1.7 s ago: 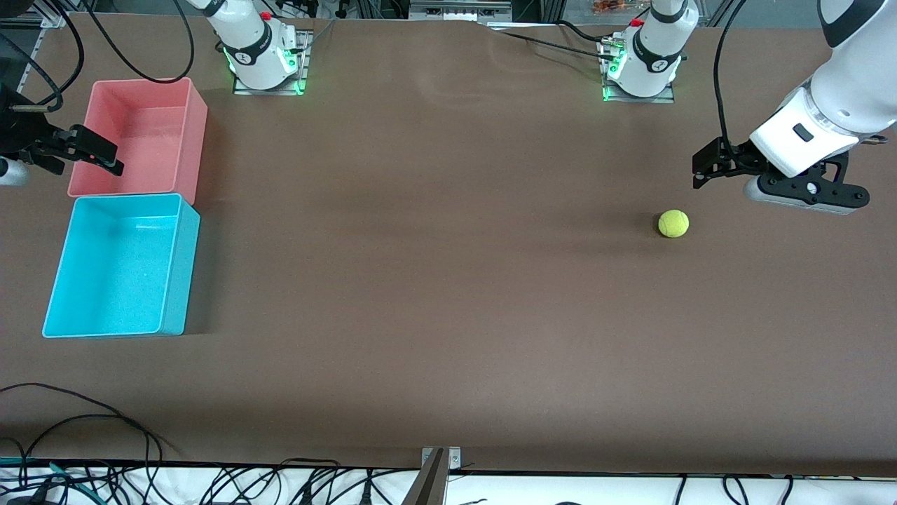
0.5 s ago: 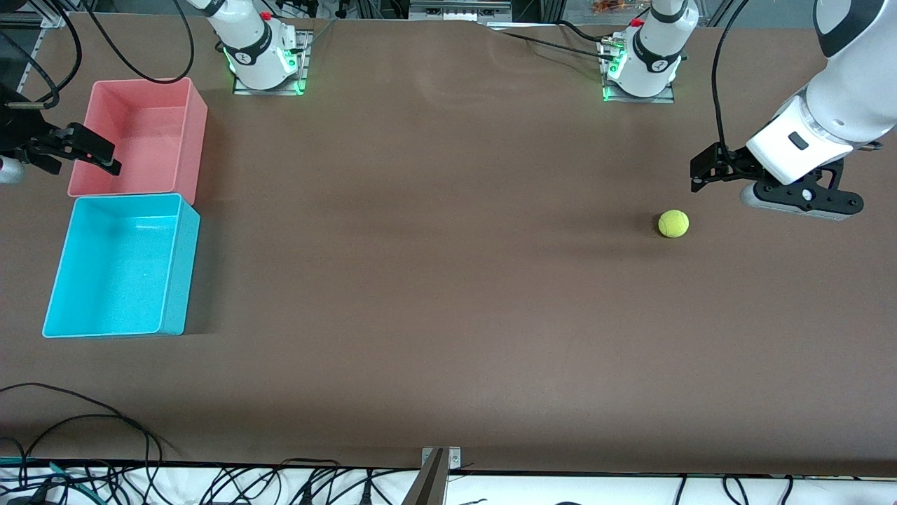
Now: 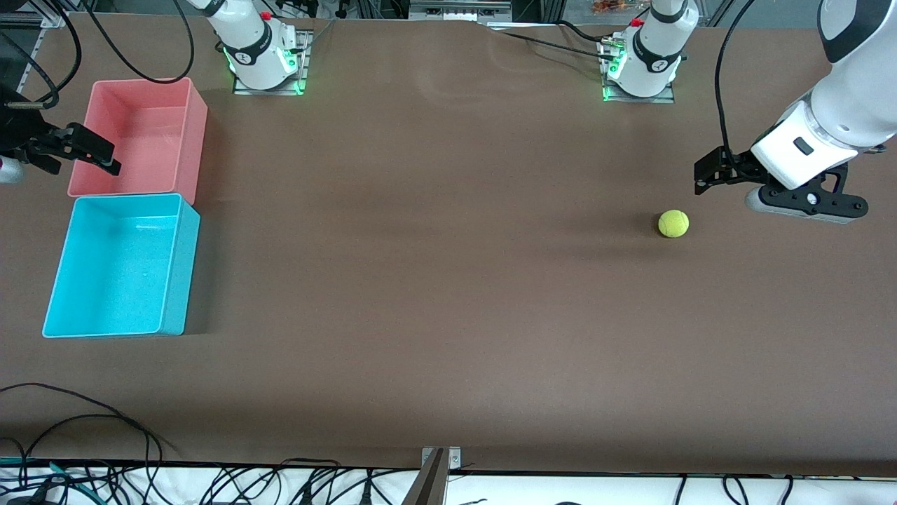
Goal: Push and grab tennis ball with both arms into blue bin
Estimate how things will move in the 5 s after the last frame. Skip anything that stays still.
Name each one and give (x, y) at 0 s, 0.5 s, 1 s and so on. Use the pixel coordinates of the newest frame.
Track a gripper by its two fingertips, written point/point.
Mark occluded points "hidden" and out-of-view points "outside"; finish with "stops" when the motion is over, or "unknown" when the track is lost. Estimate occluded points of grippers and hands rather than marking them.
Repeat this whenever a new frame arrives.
robot's left gripper: (699, 188)/(754, 197) (698, 189)/(753, 198) (697, 189)/(751, 198) (697, 189)/(751, 198) (697, 190)/(750, 198) (697, 189)/(751, 198) (715, 191)/(741, 195) (797, 196)/(798, 196) (771, 209)/(771, 209) (738, 226)/(738, 225) (739, 224)/(739, 223)

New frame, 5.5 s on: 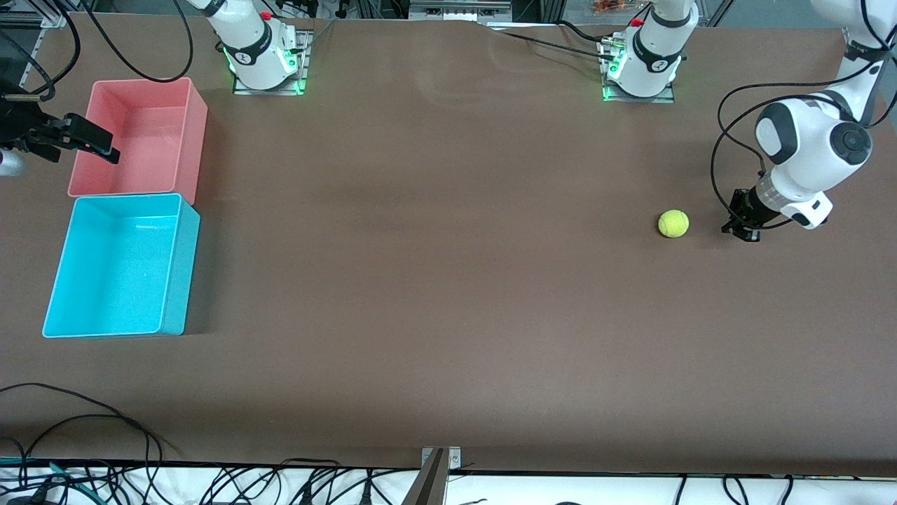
yellow tennis ball: (673, 223) (673, 223) (673, 223) (658, 223) (589, 222) (502, 220) (422, 219) (360, 220) (305, 221) (264, 223) (234, 225)
robot's left gripper: (725, 231)/(725, 230) (706, 235)/(706, 235) (706, 229)/(706, 229) (683, 228)/(683, 228) (606, 229)/(606, 229) (577, 217)/(577, 217) (629, 220)/(629, 220) (698, 241)/(701, 232) (731, 253)/(753, 231) (761, 252)/(800, 245) (774, 240)/(826, 256)
robot's right gripper: (61, 157)/(115, 158) (62, 157)/(116, 159) (62, 158)/(116, 159) (59, 163)/(113, 164) (58, 164)/(112, 165) (57, 163)/(111, 165) (58, 164)/(112, 166) (88, 171)/(141, 170) (127, 176)/(175, 174) (163, 164)/(208, 165) (188, 178)/(229, 179)

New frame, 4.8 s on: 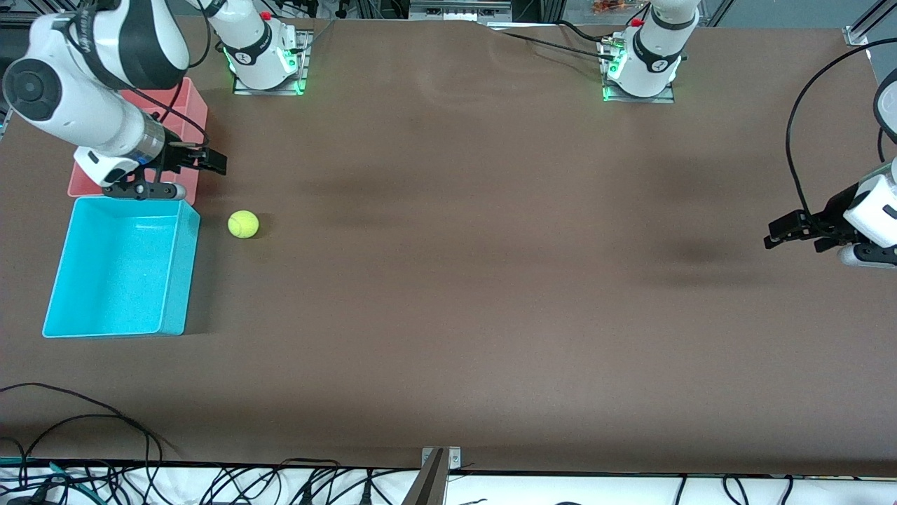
yellow tennis ball: (244, 224) (217, 227) (210, 230) (211, 231) (214, 231) (218, 233) (217, 238) (215, 245) (214, 250) (202, 254) (164, 250)
robot's left gripper: (769, 243)/(816, 247) (757, 225)/(812, 252) (730, 207)/(785, 233) (729, 207)/(785, 232) (730, 210)/(789, 228) (726, 206)/(785, 221) (723, 199)/(781, 215) (733, 195)/(793, 210) stops
robot's right gripper: (181, 170)/(222, 171) (193, 195)/(233, 194) (196, 216)/(235, 213) (189, 224)/(229, 221) (195, 230)/(233, 227) (200, 232)/(232, 229) (201, 239)/(227, 237) (200, 247)/(227, 245) (199, 251)/(227, 249) (181, 257)/(212, 255) (148, 252)/(180, 250)

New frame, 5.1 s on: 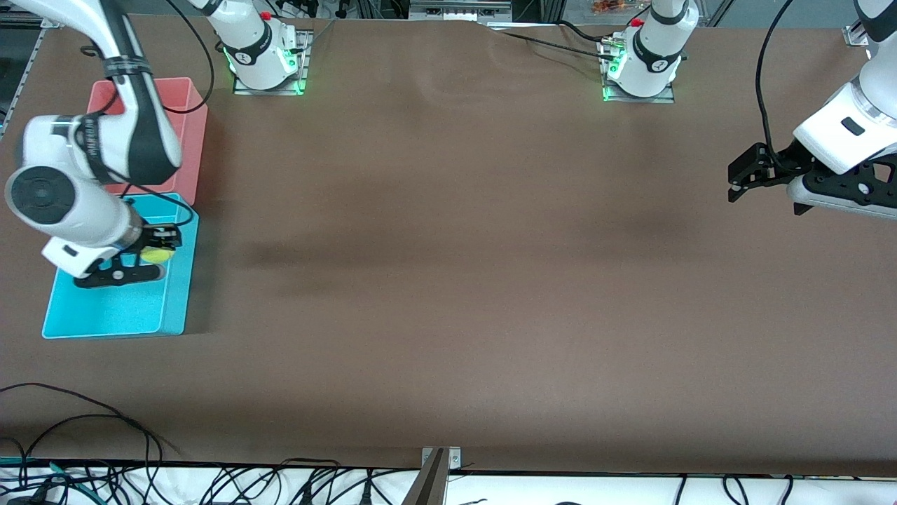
yellow tennis ball: (156, 248) (123, 235) (131, 232) (142, 229) (151, 227) stops
robot's right gripper: (138, 250)/(170, 246) (103, 238)/(132, 232) (124, 231)/(147, 226) (138, 228)/(157, 222) (126, 232)/(156, 223) (93, 229)/(127, 222) (65, 232)/(108, 228) (54, 234)/(101, 235) (65, 231)/(115, 233) (78, 213)/(131, 216) (95, 197)/(147, 198)

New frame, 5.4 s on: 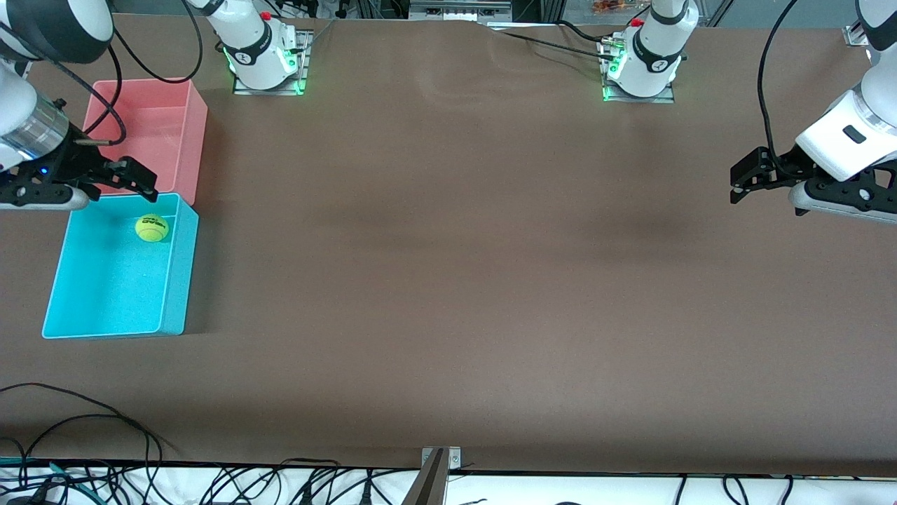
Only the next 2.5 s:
robot's right gripper: (100, 196)/(152, 197) (98, 175)/(152, 175) (92, 168)/(146, 168) (84, 166)/(139, 167) stops

